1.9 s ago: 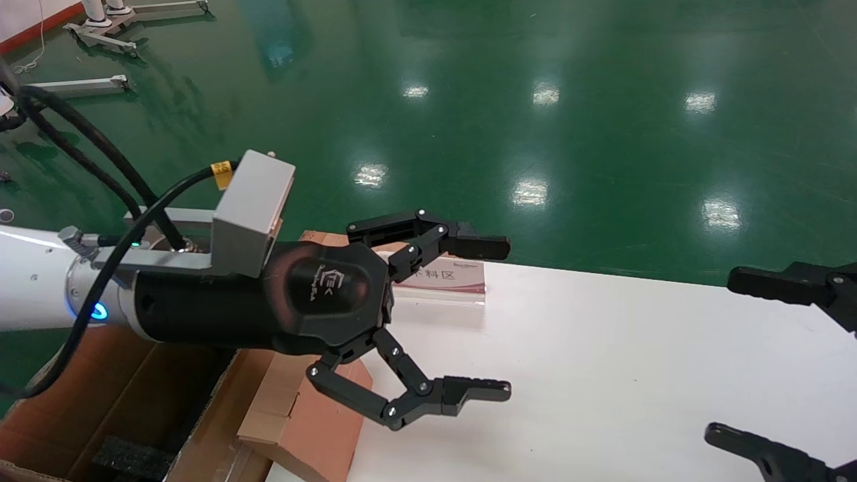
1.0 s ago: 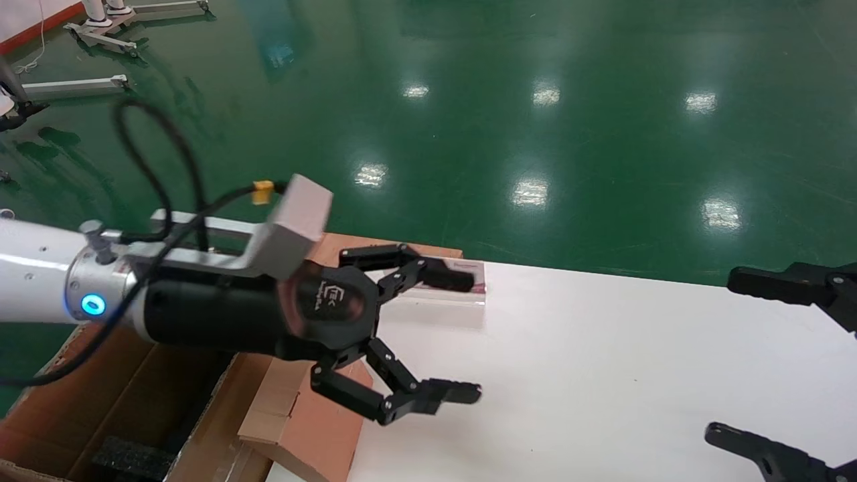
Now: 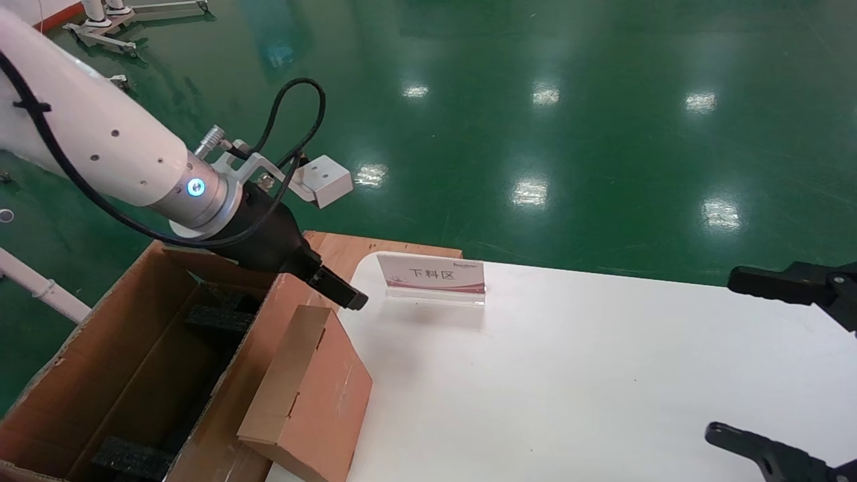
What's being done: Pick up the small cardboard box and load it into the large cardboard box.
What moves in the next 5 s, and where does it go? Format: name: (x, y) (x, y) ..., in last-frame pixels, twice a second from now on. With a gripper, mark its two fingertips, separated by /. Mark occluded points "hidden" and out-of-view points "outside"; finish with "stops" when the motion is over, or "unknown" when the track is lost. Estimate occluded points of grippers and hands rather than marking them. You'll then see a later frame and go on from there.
small cardboard box: (309, 396) (309, 396) (309, 396) (309, 396) (309, 396) (309, 396) (299, 394) (320, 344) (317, 157) (205, 213) (117, 295)
robot's left gripper: (373, 313)/(342, 274) (354, 333)/(318, 297) (340, 360)/(301, 325) (330, 383)/(293, 347) (327, 388)/(290, 351) (326, 384)/(294, 353) (321, 379)/(302, 361) (343, 323)/(335, 316) (326, 174)/(319, 169) (236, 182)/(230, 178) (141, 277)/(135, 273)
robot's right gripper: (819, 455)/(831, 307) (819, 455)/(831, 307) (819, 455)/(831, 307) (820, 455)/(831, 307) (819, 454)/(831, 307) (808, 439)/(820, 313) (790, 403)/(798, 332) (784, 374)/(787, 354) stops

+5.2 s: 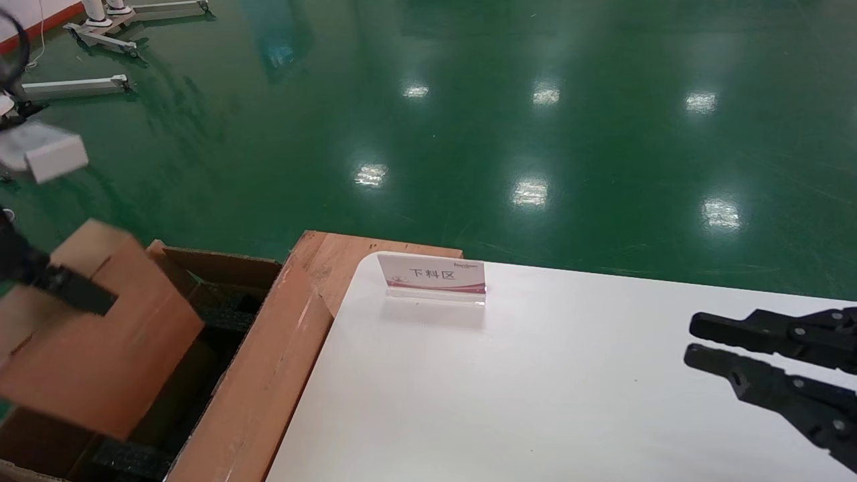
small cardboard box: (87, 335) (95, 358) (102, 371) (102, 374) (104, 352) (109, 353) (107, 368) (125, 379) (173, 396) (195, 407) (195, 407)
robot's left gripper: (118, 304)/(112, 300) (122, 333)/(116, 331) (132, 346)/(127, 343) (126, 346)/(121, 344) (130, 327)/(125, 325) (128, 326)/(123, 324) (125, 348)/(120, 346) (125, 351)/(115, 347) (132, 352)/(106, 342) (200, 294)/(169, 269) (274, 237)/(249, 196)
robot's right gripper: (784, 372)/(786, 356) (788, 397)/(795, 337) (805, 434)/(816, 316) (818, 453)/(830, 308) stops

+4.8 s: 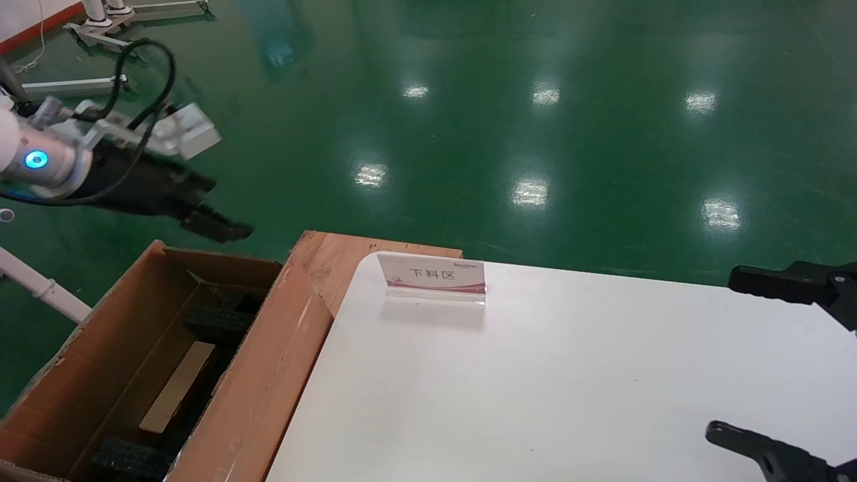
robot's left gripper: (251, 245)/(224, 209) (319, 251)/(299, 207) (414, 293)/(402, 240) (489, 337)/(482, 266) (522, 381)/(523, 276) (509, 408)/(516, 278) stops

